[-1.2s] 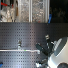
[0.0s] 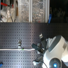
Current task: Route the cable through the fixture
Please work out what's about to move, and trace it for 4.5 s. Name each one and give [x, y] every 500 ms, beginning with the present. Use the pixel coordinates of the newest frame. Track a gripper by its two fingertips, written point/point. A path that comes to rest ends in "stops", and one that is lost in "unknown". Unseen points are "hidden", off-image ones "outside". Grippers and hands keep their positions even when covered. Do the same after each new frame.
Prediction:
white cable with green marker: [32, 49] [31, 47] [30, 46] [30, 47] [29, 47] [29, 46] [30, 46] [30, 44] [30, 43] [30, 42]
robot's right gripper: [45, 49]/[45, 49] [41, 47]/[41, 46] [39, 47]/[39, 46] [37, 49]/[37, 48] [36, 50]/[36, 49] [35, 49]/[36, 48] [35, 48]/[36, 48] [35, 47]/[36, 47] [36, 46]/[36, 45] [36, 45]/[36, 45]

